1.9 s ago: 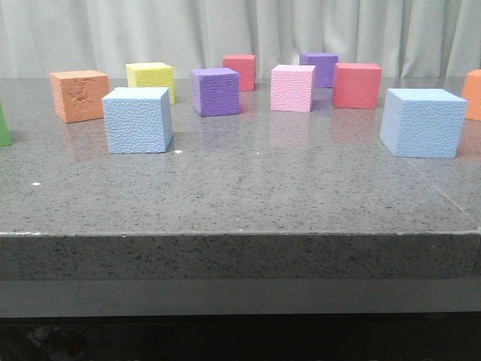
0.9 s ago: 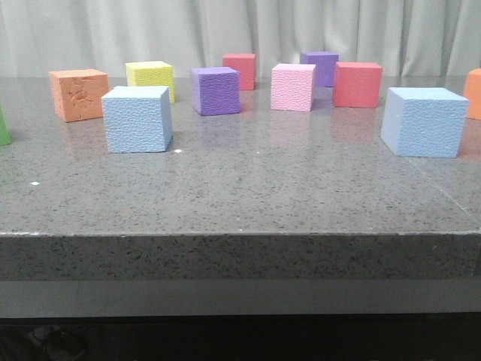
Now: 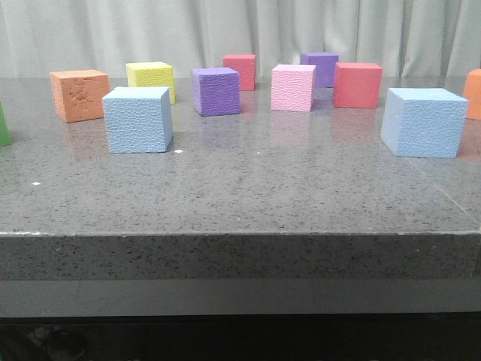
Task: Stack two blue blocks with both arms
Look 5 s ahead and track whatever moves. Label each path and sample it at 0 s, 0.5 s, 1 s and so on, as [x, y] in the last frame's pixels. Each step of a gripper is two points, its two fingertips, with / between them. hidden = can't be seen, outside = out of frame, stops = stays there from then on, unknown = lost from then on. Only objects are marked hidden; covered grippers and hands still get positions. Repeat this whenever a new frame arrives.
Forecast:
light blue foam block: [422, 123] [422, 123] [422, 123] [422, 123] [421, 122] [400, 113] [318, 68] [270, 115] [269, 122] stops
robot's right gripper: outside outside outside [401, 55]/[467, 60] [378, 112]/[438, 115] [374, 100]/[420, 102] [296, 41]/[319, 39] [254, 117]/[255, 103] [247, 135]/[251, 115] outside outside

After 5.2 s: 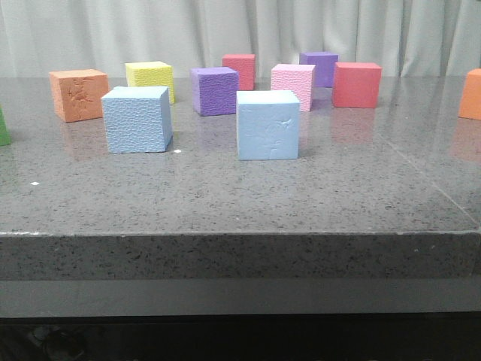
light blue foam block: [138, 120] [138, 120] [138, 120] [138, 120] [138, 119] [141, 107] [154, 57] [206, 49] [258, 42] [262, 53] [265, 64]
robot's left gripper: outside outside outside [81, 40]/[141, 37] [110, 106]/[165, 105] [127, 122]/[166, 120] [144, 43]/[177, 45] outside/[245, 0] [258, 38]/[266, 49] [261, 63]/[268, 75] [265, 64]/[275, 79]

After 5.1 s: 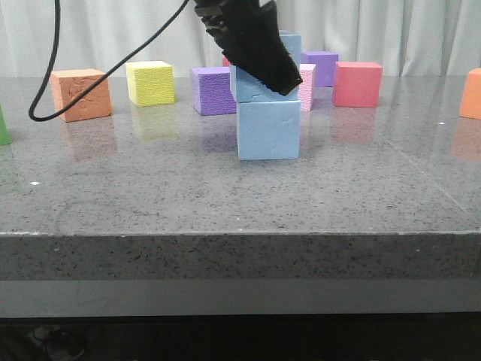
robot's left gripper: [265, 63]/[275, 79] outside outside outside outside outside outside outside outside outside outside

